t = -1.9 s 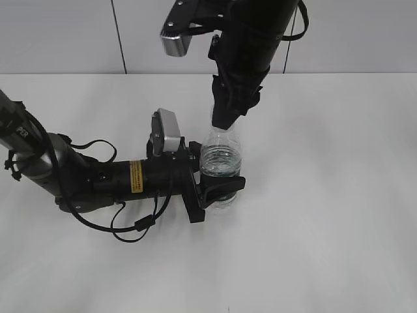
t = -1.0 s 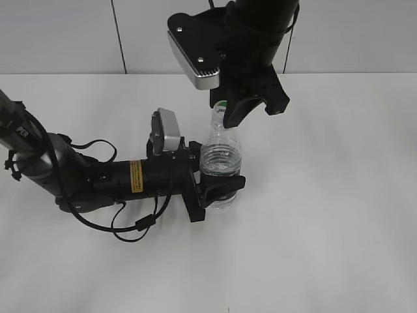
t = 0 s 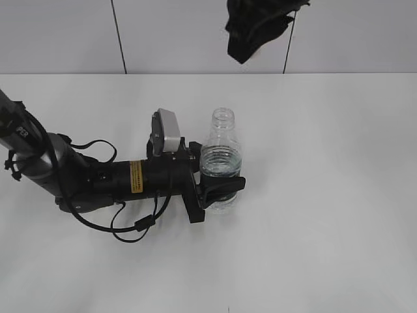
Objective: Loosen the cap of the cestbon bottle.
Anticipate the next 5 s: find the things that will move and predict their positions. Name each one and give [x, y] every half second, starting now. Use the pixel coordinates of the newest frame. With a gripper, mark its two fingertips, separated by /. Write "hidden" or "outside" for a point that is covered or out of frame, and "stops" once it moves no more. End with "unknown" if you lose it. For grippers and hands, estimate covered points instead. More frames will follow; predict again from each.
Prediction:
white and green bottle cap: hidden [323, 22] [408, 44] [373, 103] [343, 153] [344, 157] stops
robot's left gripper: [236, 166]/[243, 184] [236, 166]/[243, 184] [236, 166]/[243, 184] [236, 166]/[243, 184] [236, 166]/[243, 184] [236, 166]/[243, 184] [236, 166]/[243, 184] [235, 164]/[243, 183] [230, 165]/[241, 189] [234, 112]/[248, 136] [225, 31]/[243, 52]
robot's right gripper: [243, 49]/[256, 34] [313, 25]/[333, 18] [392, 59]/[411, 57] [357, 129]/[373, 128] [332, 155]/[346, 154] [335, 159]/[348, 157] [331, 159]/[352, 156] [330, 160]/[354, 157] stops

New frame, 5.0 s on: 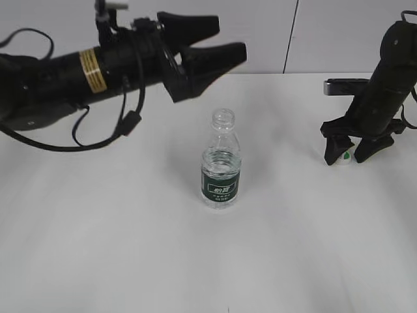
robot's left gripper: [222, 22]/[240, 41] outside outside outside outside outside outside outside stops
robot's right gripper: [330, 162]/[354, 158] [343, 134]/[369, 131] [371, 114]/[402, 110] [387, 90]/outside [399, 91]/outside [407, 90]/outside [405, 90]/outside [408, 75]/outside outside outside outside

